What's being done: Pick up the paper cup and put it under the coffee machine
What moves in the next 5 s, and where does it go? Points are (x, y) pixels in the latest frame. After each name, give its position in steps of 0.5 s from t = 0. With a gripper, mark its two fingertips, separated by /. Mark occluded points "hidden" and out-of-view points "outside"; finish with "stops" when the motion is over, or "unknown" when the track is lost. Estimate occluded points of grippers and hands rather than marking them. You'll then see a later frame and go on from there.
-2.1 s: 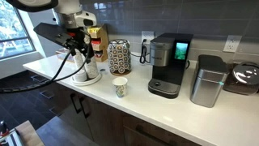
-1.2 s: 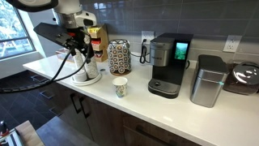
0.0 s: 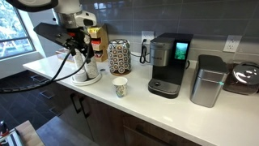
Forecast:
gripper: (89, 63)/(75, 56) (89, 63)/(75, 56) (96, 72)/(83, 65) (106, 88)/(93, 82) (113, 94)/(100, 89) (114, 95)/(100, 90) (119, 93)/(106, 90) (123, 91)/(110, 88) (126, 90)/(113, 87) (128, 89)/(116, 86) (130, 88)/(118, 86)

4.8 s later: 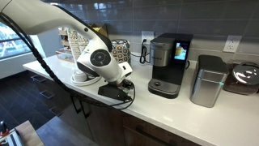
patterned paper cup: (125, 86) (126, 86) (127, 85) (132, 79) (134, 77) (134, 77) (136, 75) (146, 75) (153, 77) (157, 77) (157, 77)
gripper: (129, 89)/(117, 86) (130, 88)/(120, 86) (131, 87)/(121, 85) (137, 82)/(127, 79) (138, 80)/(127, 78) (138, 80)/(127, 78) (138, 78)/(131, 77) (147, 78)/(140, 77) (156, 79)/(148, 78) (162, 79)/(152, 77) (163, 79)/(150, 76)

